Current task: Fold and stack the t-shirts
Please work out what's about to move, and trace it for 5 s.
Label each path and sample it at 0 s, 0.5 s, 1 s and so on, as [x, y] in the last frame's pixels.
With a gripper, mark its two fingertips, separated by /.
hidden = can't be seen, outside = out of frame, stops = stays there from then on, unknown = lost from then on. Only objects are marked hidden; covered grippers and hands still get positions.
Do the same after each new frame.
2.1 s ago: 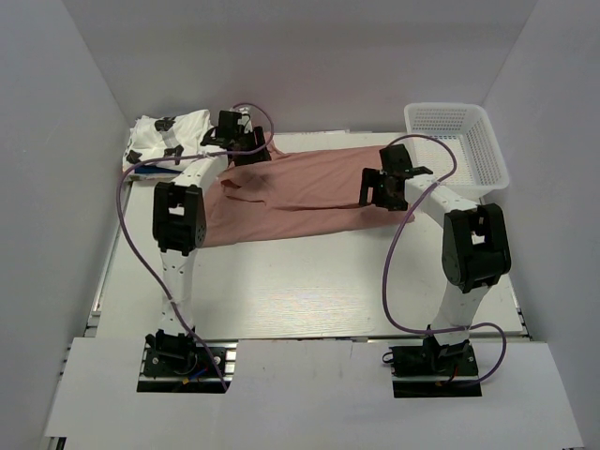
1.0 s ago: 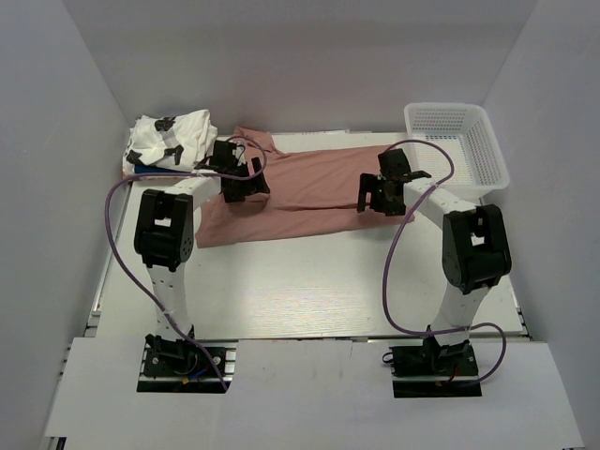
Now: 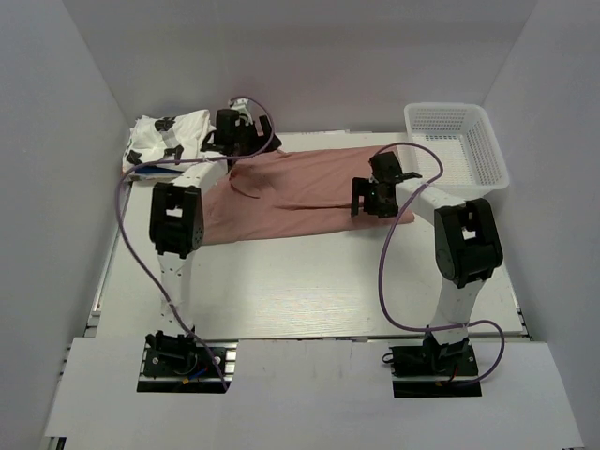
pink t-shirt: [298, 192] [298, 192] [298, 191] [298, 191] [297, 222] [298, 245] stops
robot's left gripper: [258, 147]/[279, 143] [229, 188]/[254, 182] [223, 202]/[248, 195] [228, 216]/[253, 208] [223, 245]/[248, 233] [217, 228]/[242, 213] [222, 167]/[247, 157] [226, 172]/[250, 164] [241, 167]/[241, 167] [240, 171]/[240, 171] [235, 178]/[235, 178]
robot's right gripper: [352, 214]/[378, 216] [331, 204]/[355, 205] [331, 169]/[356, 171] [365, 205]/[391, 210] [372, 234]/[397, 243] [374, 226]/[401, 234] [371, 182]/[397, 190] [372, 178]/[398, 184] [374, 190]/[399, 197] [379, 190]/[395, 197] [385, 196]/[386, 196]

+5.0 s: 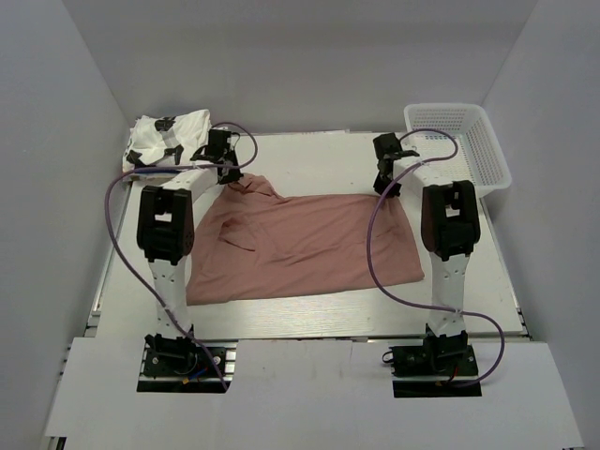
pink t-shirt: [298, 246] [301, 247] [303, 253] [304, 260] [305, 260] [308, 260] stops
robot's left gripper: [236, 178]/[236, 178] [231, 189]/[231, 189] [213, 220]/[213, 220] [204, 290]/[227, 271] [225, 251]/[248, 235] [262, 257]/[286, 249] [283, 275]/[309, 274] [272, 253]/[301, 254] [252, 253]/[281, 251] [275, 272]/[302, 271] [290, 275]/[315, 277]
robot's right gripper: [385, 196]/[386, 196] [385, 199]/[385, 199] [390, 200]/[390, 200] [388, 227]/[406, 235] [381, 205]/[407, 214] [406, 236]/[432, 249] [416, 239]/[440, 256] [408, 216]/[433, 230] [373, 229]/[398, 237] [374, 234]/[398, 244] [374, 234]/[399, 244]

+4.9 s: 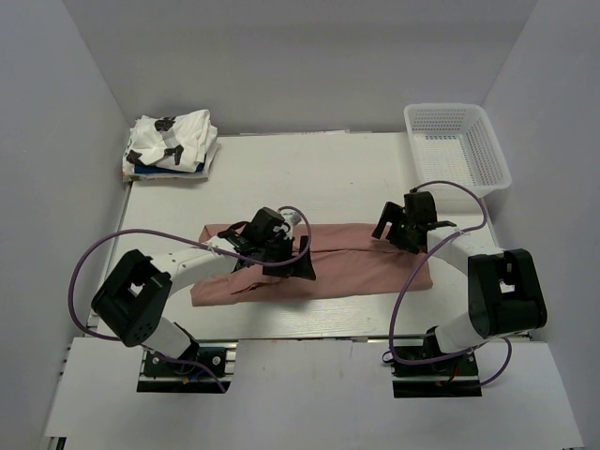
pink t-shirt: [310, 262] [310, 262] [310, 258] [308, 242] [302, 235] [302, 235] [302, 235] [302, 235] [302, 235] [301, 216] [302, 205]
robot's left gripper: [290, 276]/[315, 278] [247, 242]/[277, 238] [233, 250]/[259, 239] [276, 164]/[296, 158] [299, 162]/[318, 155] [291, 166]/[312, 159] [265, 255]/[287, 253] [257, 329]/[277, 323] [274, 322]/[274, 322] [284, 282]/[284, 282] [281, 217]/[281, 217]
robot's right gripper: [374, 234]/[399, 244] [377, 218]/[403, 227] [376, 232]/[401, 242] [341, 281]/[366, 284] [301, 320]/[322, 308] [305, 297]/[327, 281] [325, 308]/[349, 296] [328, 324]/[350, 314] [334, 322]/[335, 322] [329, 278]/[329, 278] [329, 219]/[329, 219]

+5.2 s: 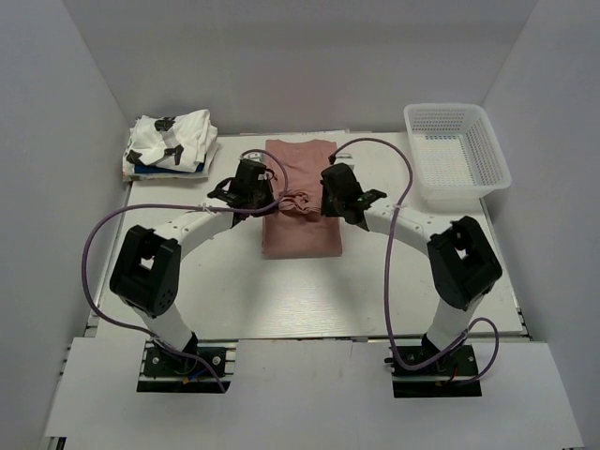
robot's left gripper: [277, 207]/[277, 207] [265, 198]/[290, 191] [254, 240]/[279, 232] [268, 251]/[273, 249] [273, 255]/[274, 255] [278, 245]/[278, 245] [272, 190]/[273, 190] [268, 163]/[269, 162] [257, 164]/[278, 153] [255, 184]/[277, 177] [263, 190]/[281, 187]
robot's right gripper: [326, 206]/[326, 206] [311, 195]/[337, 195] [323, 229]/[349, 231] [323, 246]/[341, 249] [335, 255]/[335, 255] [334, 253]/[334, 253] [333, 198]/[333, 198] [331, 167]/[331, 167] [316, 156]/[336, 162] [325, 168]/[348, 171] [345, 183]/[371, 185]

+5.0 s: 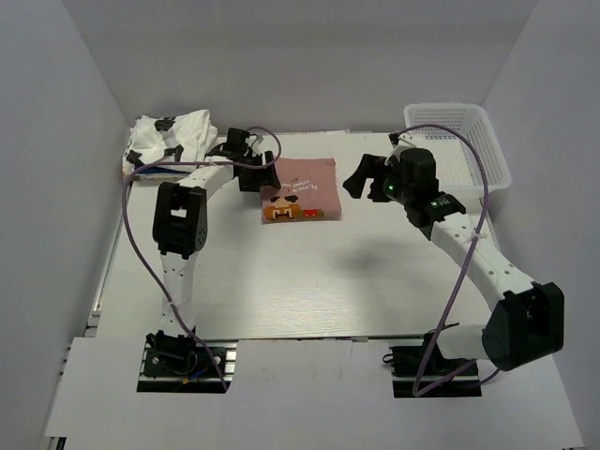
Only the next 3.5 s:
pink t-shirt: [300, 190] [301, 189] [265, 172] [224, 151] [200, 136] [189, 128] [185, 135] [185, 137]
robot's left gripper: [261, 191]/[280, 187] [276, 187]/[276, 187] [242, 153]/[242, 154] [208, 127]/[208, 127] [191, 111]/[192, 111] [167, 105]/[167, 105] [149, 123]/[150, 123] [127, 119]/[156, 118]
robot's right gripper: [344, 183]/[370, 185] [355, 190]/[382, 192] [367, 192]/[396, 193] [370, 193]/[399, 195] [365, 200]/[393, 201] [359, 205]/[387, 207] stops

